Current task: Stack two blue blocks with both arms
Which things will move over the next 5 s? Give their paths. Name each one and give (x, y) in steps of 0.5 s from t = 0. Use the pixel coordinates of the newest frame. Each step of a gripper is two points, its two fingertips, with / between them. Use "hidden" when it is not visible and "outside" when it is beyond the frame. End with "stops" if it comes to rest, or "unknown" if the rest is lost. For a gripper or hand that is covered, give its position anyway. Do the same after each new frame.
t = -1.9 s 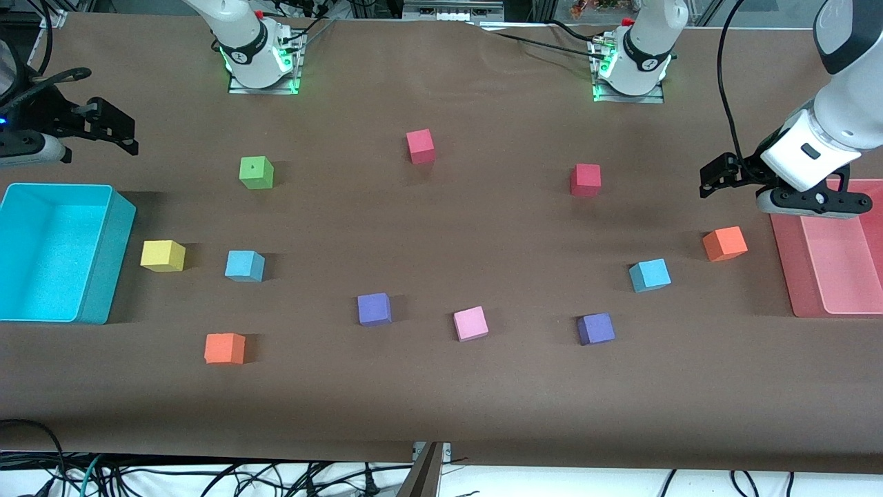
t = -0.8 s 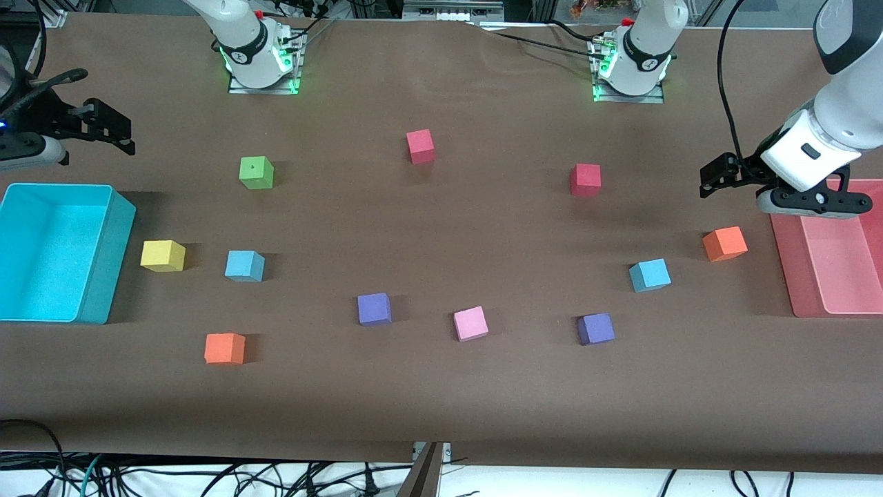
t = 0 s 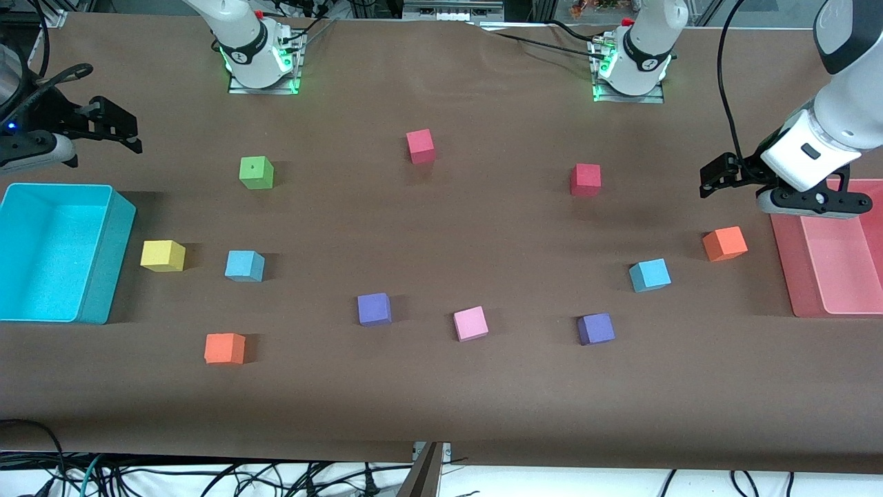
robot's right gripper: (79, 162)/(138, 149) (83, 162)/(141, 148) (83, 162)/(141, 148) (89, 165)/(146, 152) (114, 199)/(166, 188) (167, 250)/(210, 241) (198, 275)/(236, 269) (216, 280)/(252, 275) (222, 270)/(257, 265) (230, 268)/(256, 264) (237, 271)/(258, 268)

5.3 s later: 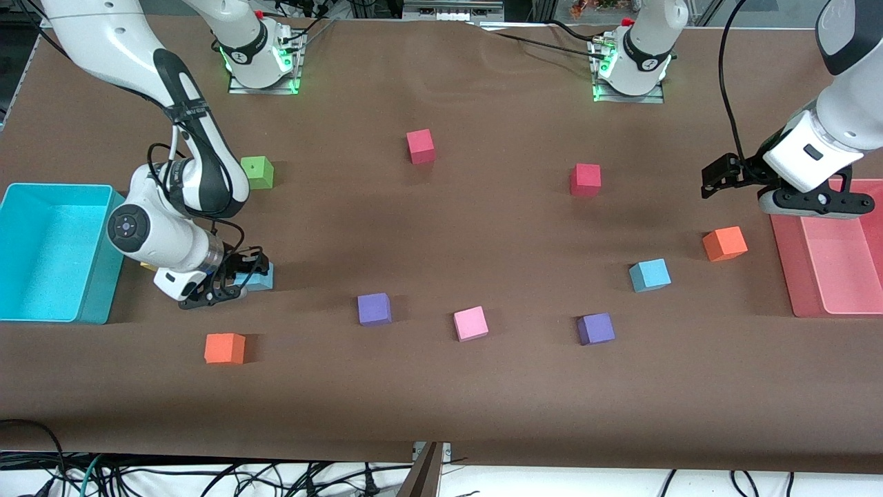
light blue block: (254, 275) hidden hidden hidden hidden hidden hidden hidden hidden hidden (499, 228)
robot's left gripper: (705, 193)/(757, 197) (705, 193)/(757, 197) (706, 193)/(757, 197) (706, 193)/(758, 197) (706, 193)/(758, 197) (706, 193)/(757, 197) (706, 192)/(757, 196) (706, 193)/(757, 197) (706, 192)/(757, 196) (707, 196)/(756, 199) (701, 216)/(748, 217)
robot's right gripper: (241, 277)/(263, 272) (285, 272)/(309, 267) (371, 263)/(396, 260) (450, 238)/(474, 236) (490, 233)/(512, 230) (488, 233)/(509, 231) (488, 230)/(511, 228) (481, 231)/(517, 229) (483, 234)/(521, 230) (458, 245)/(495, 228) (449, 244)/(480, 217)

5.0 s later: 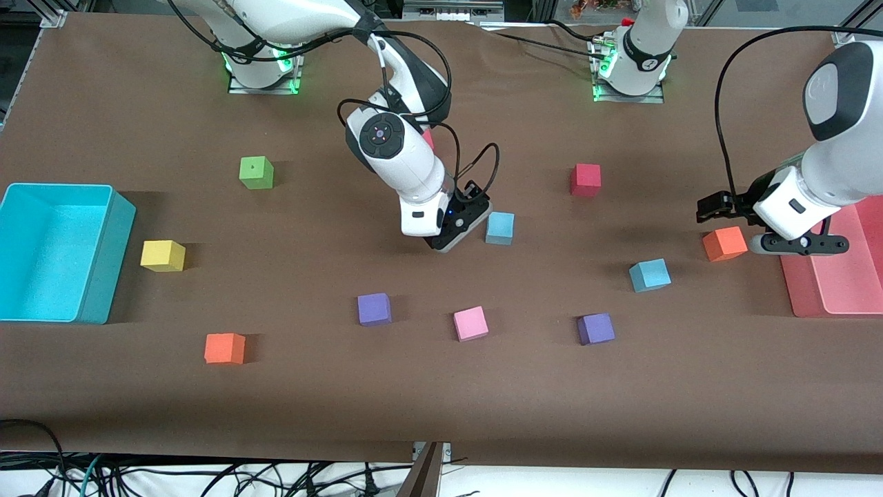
light blue block: (650, 275) (650, 275) (650, 275) (650, 275) (650, 275) (650, 275) (648, 275) (638, 277) (611, 265) hidden hidden
robot's left gripper: (700, 216)/(747, 218) (704, 219)/(750, 221) (680, 250)/(722, 250) (656, 276)/(694, 276) (638, 278)/(671, 275) (634, 276)/(666, 271) (632, 276)/(659, 271) (625, 277)/(646, 273) (596, 264)/(618, 260) (516, 226)/(540, 224) (495, 221)/(518, 221)
robot's right gripper: (449, 244)/(480, 217) (455, 245)/(481, 215) (463, 248)/(485, 218) (469, 229)/(488, 199) (466, 223)/(483, 193) (467, 226)/(484, 197) (474, 222)/(492, 193) stops

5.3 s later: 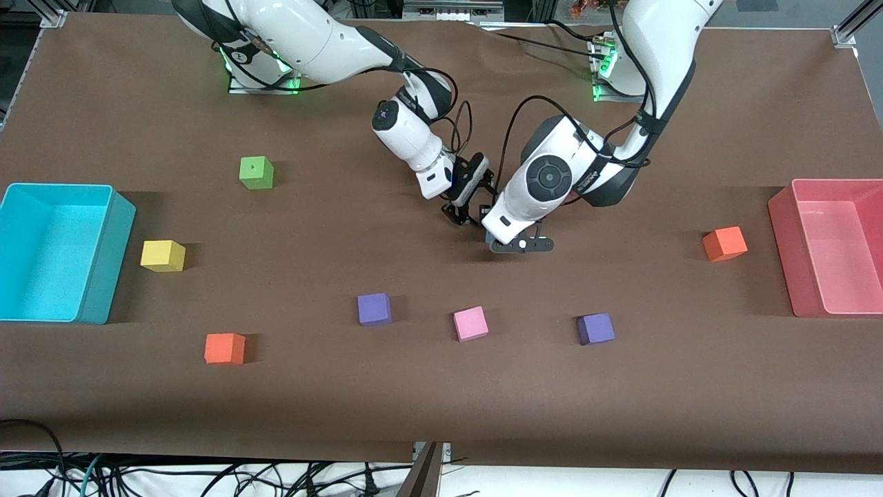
robot's left gripper: (492, 219)/(514, 218) (487, 216)/(511, 216) (481, 217)/(518, 217) (489, 207)/(528, 207) (563, 209)/(609, 206) (660, 211)/(710, 204) (687, 183)/(738, 177) (683, 180)/(735, 175) (687, 181)/(739, 176) (703, 183)/(755, 180) (704, 183)/(755, 181)
robot's right gripper: (476, 224)/(494, 196) (476, 224)/(494, 196) (476, 224)/(494, 196) (476, 224)/(494, 196) (475, 223)/(493, 195) (472, 218)/(489, 190) (459, 216)/(476, 187) (428, 220)/(448, 189) (347, 250)/(377, 219) (228, 244)/(266, 217) (139, 208)/(186, 184)

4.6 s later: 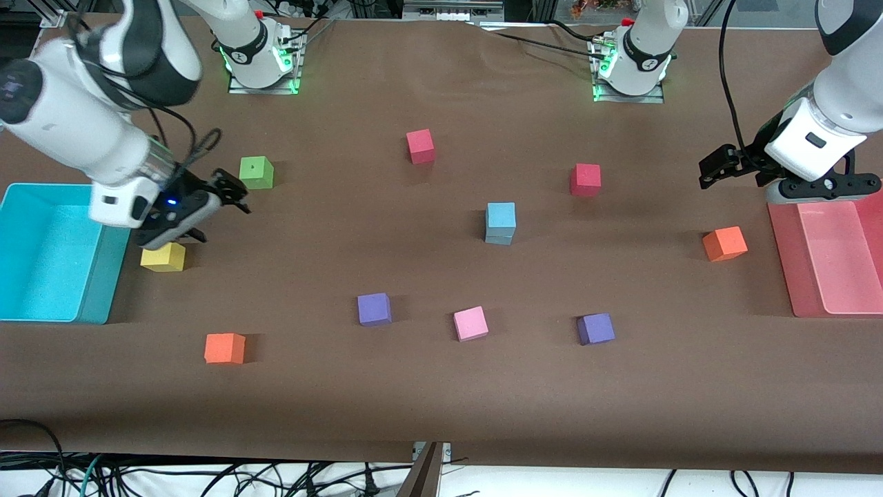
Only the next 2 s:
robot's right gripper: (215, 241)/(254, 215) (134, 205)/(182, 181) (118, 197)/(170, 175) (106, 197)/(158, 176) (102, 196)/(155, 176)

